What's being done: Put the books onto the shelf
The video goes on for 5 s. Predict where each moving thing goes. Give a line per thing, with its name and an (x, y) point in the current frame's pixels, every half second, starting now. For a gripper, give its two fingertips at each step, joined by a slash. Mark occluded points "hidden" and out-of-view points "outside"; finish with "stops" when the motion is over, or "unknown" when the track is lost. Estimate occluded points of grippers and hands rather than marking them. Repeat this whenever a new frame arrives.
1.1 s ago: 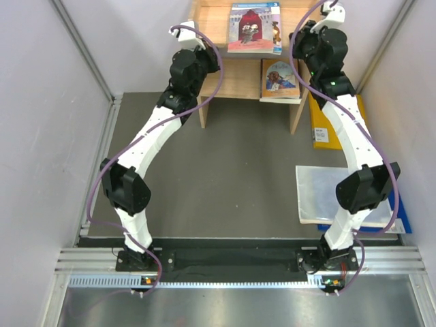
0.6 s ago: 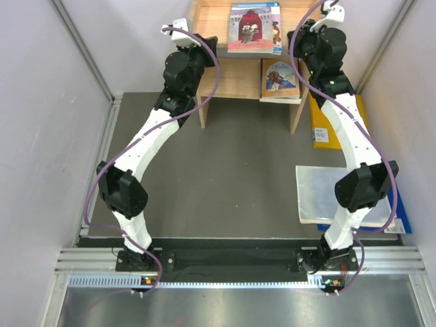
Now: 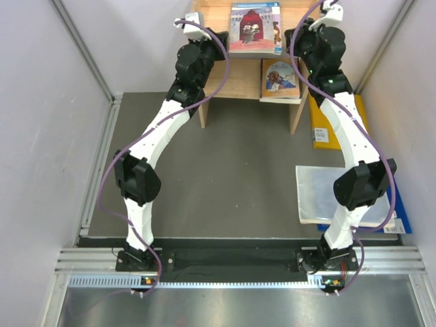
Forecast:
robot's left gripper: (224, 32)/(224, 32) (227, 30)/(227, 30) (229, 27)/(229, 27) (205, 40)/(205, 40) (198, 88)/(198, 88) (209, 176)/(209, 176) (223, 189)/(223, 189) (225, 189)/(225, 189) stops
robot's right gripper: (286, 32)/(286, 32) (283, 32)/(283, 32) (281, 31)/(281, 31) (281, 31)/(281, 31) (292, 44)/(292, 44) (254, 42)/(254, 42) (219, 73)/(219, 73) (217, 65)/(217, 65) (215, 61)/(215, 61) (221, 84)/(221, 84) (259, 119)/(259, 119)

